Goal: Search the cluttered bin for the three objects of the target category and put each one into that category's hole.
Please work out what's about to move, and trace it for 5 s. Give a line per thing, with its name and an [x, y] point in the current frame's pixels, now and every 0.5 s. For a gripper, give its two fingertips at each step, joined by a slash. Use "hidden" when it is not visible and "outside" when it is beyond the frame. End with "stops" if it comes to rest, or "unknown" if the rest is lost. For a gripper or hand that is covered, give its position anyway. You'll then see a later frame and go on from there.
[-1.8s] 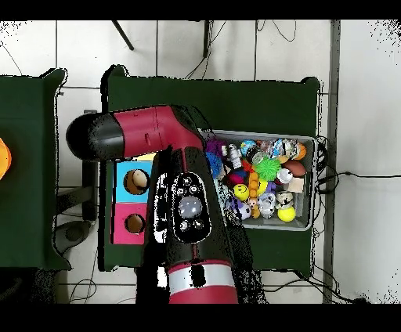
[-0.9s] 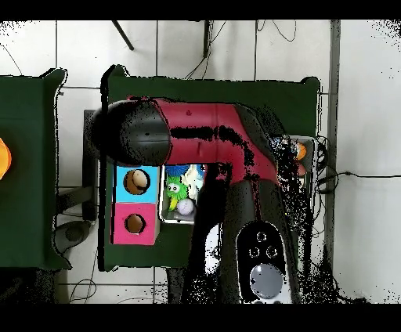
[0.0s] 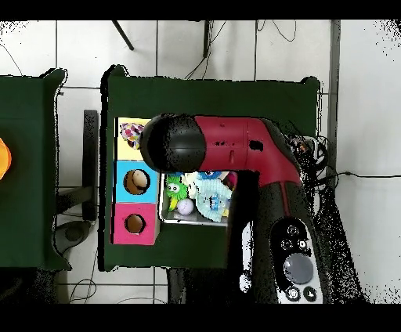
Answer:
gripper: [182, 123]/[197, 128] [181, 130]/[196, 134] [178, 138]/[193, 141] [164, 144]/[181, 148] [170, 150]/[186, 155] [188, 152]/[204, 156] [206, 149]/[220, 153] [210, 156]/[223, 159] [205, 175]/[218, 178] [202, 183]/[215, 185] [192, 185]/[205, 186]

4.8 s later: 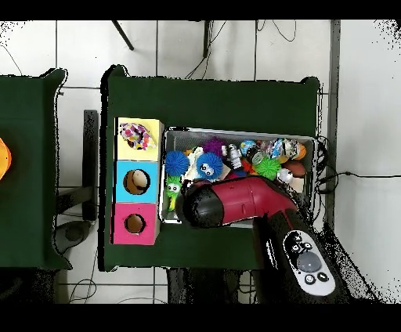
gripper: [196, 184]/[209, 185] [188, 189]/[200, 189] [190, 192]/[202, 192] [203, 189]/[215, 190] [201, 190]/[214, 190] [189, 206]/[201, 205] [186, 222]/[198, 221] stops

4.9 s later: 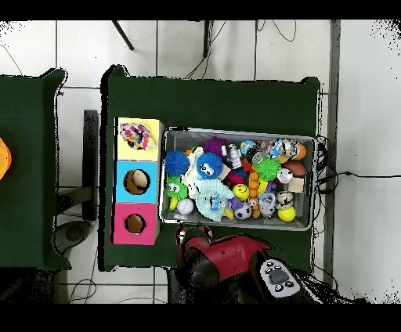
gripper: [187, 223]/[199, 222] [187, 223]/[199, 222] [188, 223]/[199, 222] [191, 224]/[203, 224] [204, 228]/[216, 228] [204, 225]/[216, 226] [203, 218]/[215, 219] [200, 211]/[213, 211] [202, 201]/[214, 202] [201, 199]/[213, 199] [198, 200]/[209, 200]

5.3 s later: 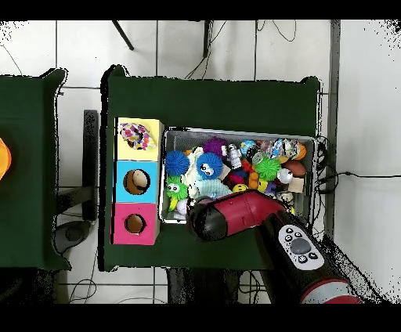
gripper: [199, 200]/[210, 200] [203, 203]/[215, 203] [210, 205]/[222, 205] [201, 213]/[213, 213] [196, 217]/[207, 216] [196, 217]/[208, 216] [198, 217]/[209, 216] [198, 213]/[209, 212] [197, 206]/[208, 205] stops

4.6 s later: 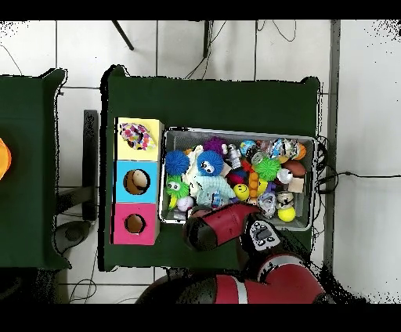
light blue cloth: [214, 194] [215, 194] [216, 193] [217, 193] [217, 193] [216, 192] [214, 188] [214, 174] [214, 168] [217, 174] [219, 178]
blue spiky ball with eyes: [210, 164] [210, 164] [210, 164] [210, 164] [210, 164] [210, 164] [210, 163] [210, 154] [209, 149] [208, 155] [208, 158]
gripper: [198, 206]/[208, 205] [200, 205]/[211, 204] [209, 204]/[215, 204] [214, 203]/[214, 203] [211, 202]/[211, 202] [208, 200]/[208, 200] [205, 191]/[205, 191] [204, 169]/[204, 169] [204, 163]/[204, 163] [230, 150]/[230, 150] [281, 144]/[281, 144]

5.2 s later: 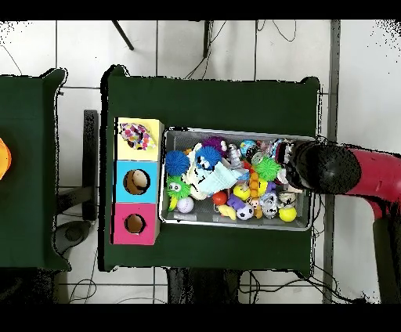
light blue cloth: [219, 178] [219, 178] [219, 178] [219, 178] [219, 178] [219, 178] [219, 178] [220, 177] [223, 171] [225, 161] [227, 154]
blue spiky ball with eyes: [208, 158] [208, 158] [208, 158] [208, 158] [208, 158] [208, 158] [208, 158] [208, 158] [208, 156] [204, 150] [202, 145]
cream cloth: [197, 172] [197, 172] [197, 172] [197, 172] [197, 172] [197, 172] [197, 172] [197, 172] [197, 168] [196, 164] [196, 160]
gripper: [292, 147]/[292, 147] [268, 151]/[268, 151] [234, 161]/[234, 161] [227, 182]/[227, 182] [228, 197]/[228, 197] [216, 207]/[216, 207] [207, 203]/[207, 203] [207, 201]/[207, 201] [215, 188]/[215, 188] [217, 175]/[217, 175] [216, 173]/[216, 173]

